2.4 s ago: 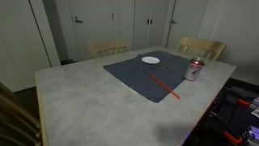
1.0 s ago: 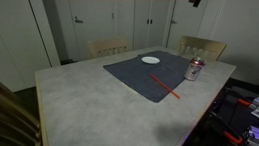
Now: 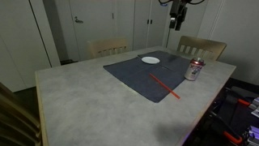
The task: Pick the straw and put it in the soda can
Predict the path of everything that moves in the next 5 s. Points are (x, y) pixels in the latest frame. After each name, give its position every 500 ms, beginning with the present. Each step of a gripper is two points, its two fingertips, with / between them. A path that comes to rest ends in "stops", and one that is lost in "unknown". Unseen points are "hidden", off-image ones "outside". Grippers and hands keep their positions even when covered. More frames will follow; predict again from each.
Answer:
gripper: (177, 30)/(172, 28) (175, 33)/(167, 34) (180, 41)/(169, 44) (181, 53)/(168, 57) (179, 53)/(167, 57) (173, 54)/(160, 58) (170, 67)/(157, 70) (168, 74)/(153, 74) (166, 76)/(151, 76) (165, 79)/(151, 80) (163, 80)/(153, 82)

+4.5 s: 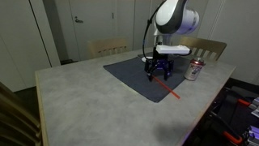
orange straw: (165, 86) (165, 86) (165, 86) (163, 87) (163, 87) (164, 86) (165, 79) (167, 72) (170, 64) (172, 56) (175, 50)
gripper: (165, 79)/(151, 80) (163, 80)/(152, 82) (161, 82)/(154, 83) (158, 83)/(157, 83) (158, 83)/(157, 83) (159, 82)/(158, 82) (160, 76)/(159, 76) (161, 62)/(160, 63) (166, 52)/(165, 52) (166, 52)/(165, 52) (169, 45)/(168, 46)

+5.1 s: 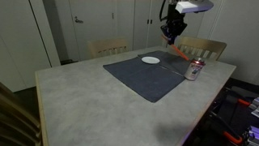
orange straw: (175, 48) (182, 43) (189, 39) (194, 39) (197, 41) (201, 43) (204, 45) stops
gripper: (171, 44)/(170, 44) (181, 37)/(180, 37) (187, 30)/(186, 30) (190, 29)/(189, 30) (196, 33)/(194, 33) (200, 35)/(198, 35) (204, 36)/(202, 37) (207, 37)/(206, 37) (208, 37)/(206, 37) (210, 37)/(208, 37) (209, 35)/(207, 35)

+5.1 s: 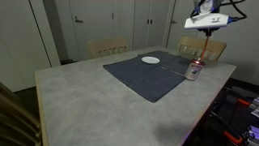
orange straw: (206, 44) (203, 45) (201, 46) (199, 47) (199, 48) (198, 50) (198, 51) (196, 52) (194, 54) stops
gripper: (209, 34)/(207, 34) (207, 33)/(205, 33) (203, 37)/(201, 37) (202, 38)/(200, 38) (198, 40)/(196, 40) (195, 42)/(193, 42) (200, 43)/(198, 43) (197, 43)/(195, 44) (197, 44)/(191, 45) (198, 43)/(187, 45) (199, 39)/(181, 43)

